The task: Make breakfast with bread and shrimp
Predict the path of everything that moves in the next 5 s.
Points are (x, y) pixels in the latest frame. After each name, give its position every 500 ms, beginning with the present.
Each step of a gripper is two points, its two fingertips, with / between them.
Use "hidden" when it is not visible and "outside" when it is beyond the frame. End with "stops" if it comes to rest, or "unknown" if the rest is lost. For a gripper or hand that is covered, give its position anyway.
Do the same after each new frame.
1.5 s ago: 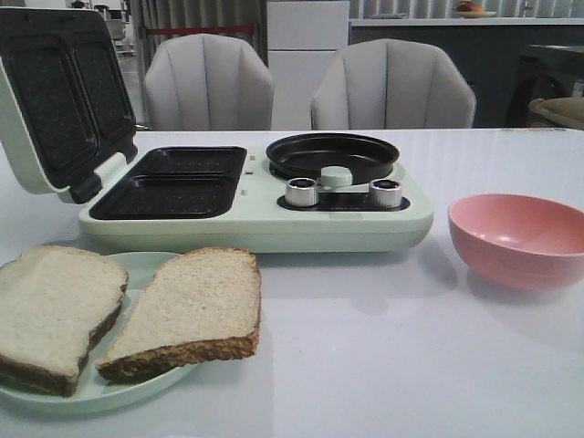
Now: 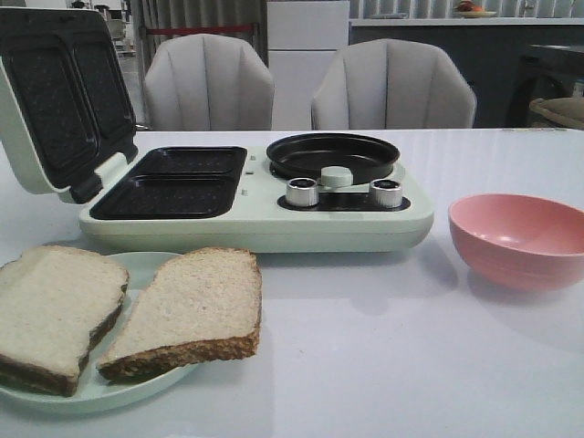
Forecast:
pale bread slice: (49, 316) (49, 316) (49, 316) (49, 316) (49, 316) (49, 316) (49, 316) (49, 316) (58, 313) (79, 276) (109, 200)

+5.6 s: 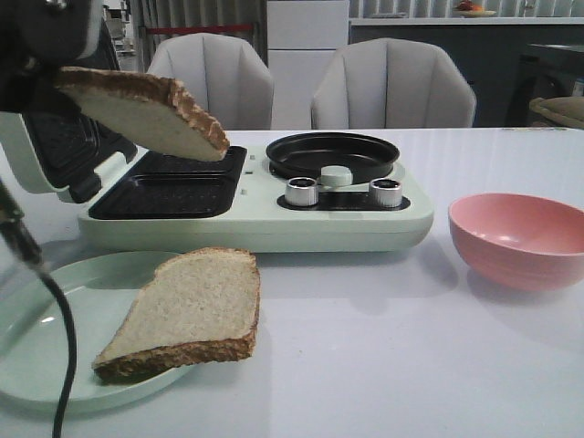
pale bread slice: (142, 113) (178, 80) (193, 107) (192, 143) (189, 151) (192, 156) stops
robot's left gripper: (63, 82)/(60, 106) (125, 53)/(125, 70) (153, 94)/(154, 108) (149, 148)/(149, 162) (152, 130)/(156, 174) (125, 106)/(149, 148) (103, 34)/(144, 67) outside outside outside outside

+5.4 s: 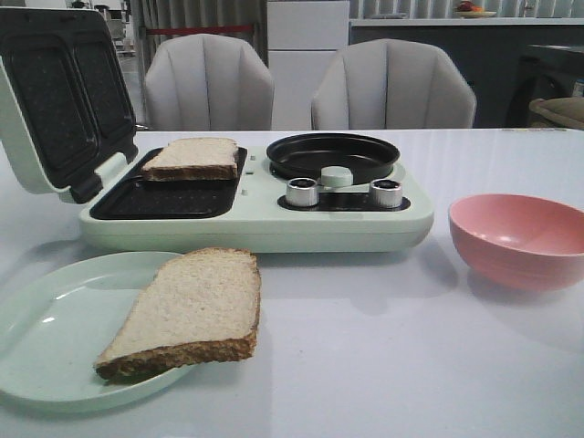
brown-crusted bread slice: (189, 314) (189, 314) (189, 314) (189, 314) (189, 314) (188, 313) (189, 270) (147, 134) (155, 168) (159, 178) (162, 183)
robot's right gripper: outside outside outside (343, 219)/(416, 257) (241, 252)/(299, 298) (216, 286)/(252, 312) (208, 215)/(229, 232) (167, 86)/(184, 104) (179, 137)/(196, 150) (176, 119)/(224, 139) (259, 43)/(316, 52)

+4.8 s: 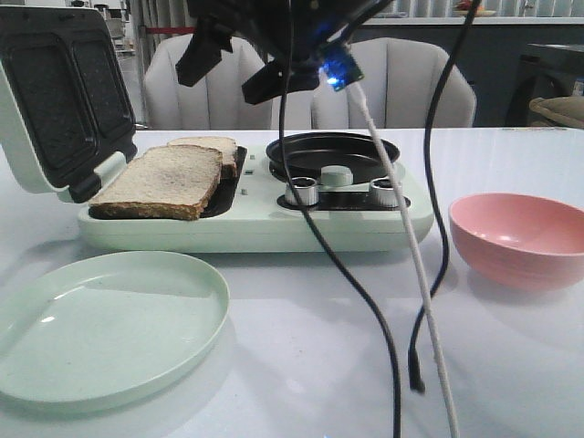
mint green sandwich maker lid: (64, 102) (64, 102) (64, 102) (64, 102) (64, 102) (64, 102) (64, 102) (64, 102) (64, 102) (84, 111) (135, 132)
robot's left gripper: outside outside outside outside outside outside outside outside outside (15, 55)/(25, 24) (117, 27)/(123, 3)
robot's right gripper: (188, 69)/(242, 87) outside outside outside outside stops

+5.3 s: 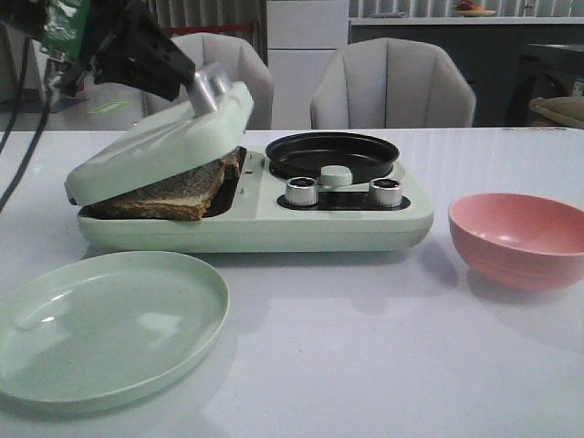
robot's left gripper: (186, 88)/(198, 73) (178, 130)/(192, 122) (104, 37)/(118, 34) outside outside outside outside outside outside outside outside
robot's right gripper: outside outside outside outside outside outside outside outside outside outside (549, 206)/outside

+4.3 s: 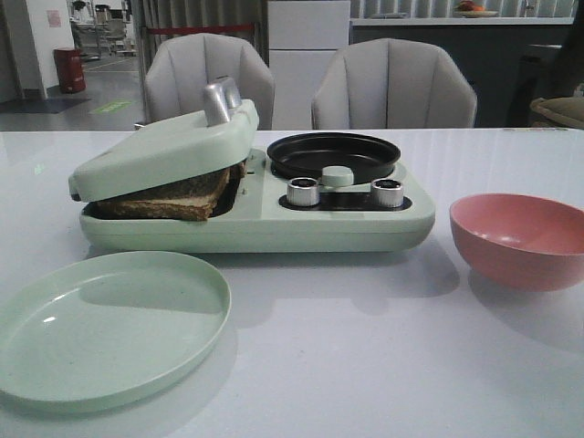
pink bowl: (521, 241) (516, 236) (511, 231) (480, 147) (431, 55) (358, 11) (346, 22) (335, 33) (354, 30) (370, 30) (455, 65)
orange shrimp: hidden hidden hidden hidden (413, 72) (336, 29) (330, 56) (324, 84) (321, 157) (317, 167) (317, 167)
orange shrimp: hidden hidden hidden hidden hidden (347, 47) (346, 72) (345, 98) (335, 163) (329, 169) (329, 169)
robot's right gripper: (576, 75)/outside (562, 179)/outside (554, 245)/outside (556, 181)/(575, 182) (453, 43)/(469, 45) (390, 9)/(405, 7) (353, 41)/(364, 28) outside outside (397, 23)/(413, 24) (494, 47)/(512, 49)

